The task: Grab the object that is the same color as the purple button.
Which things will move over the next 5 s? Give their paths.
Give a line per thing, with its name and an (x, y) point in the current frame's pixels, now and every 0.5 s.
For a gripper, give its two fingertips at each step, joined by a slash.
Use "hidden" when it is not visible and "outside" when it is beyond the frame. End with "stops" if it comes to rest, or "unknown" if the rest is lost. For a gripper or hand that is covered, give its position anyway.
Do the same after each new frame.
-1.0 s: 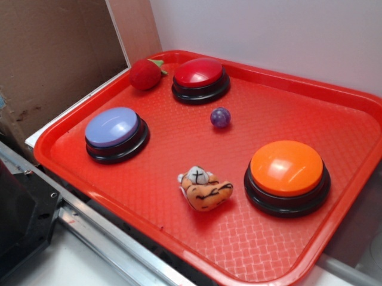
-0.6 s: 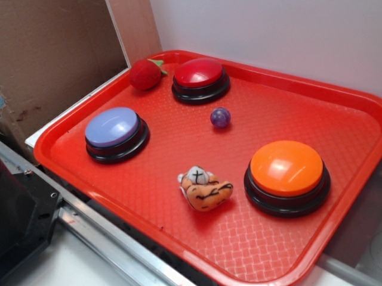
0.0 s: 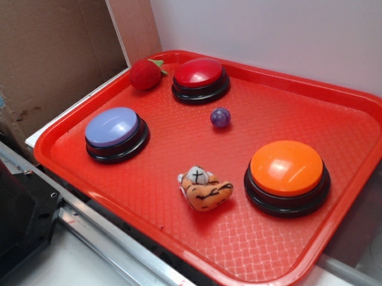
robot's right gripper: outside outside outside (175, 46)/(193, 61) (203, 84)/(219, 100) (213, 95)/(226, 115) (206, 102)/(218, 124) (211, 104)/(224, 125) (217, 121)/(228, 142) (208, 124)/(216, 139) (157, 40)/(174, 52)

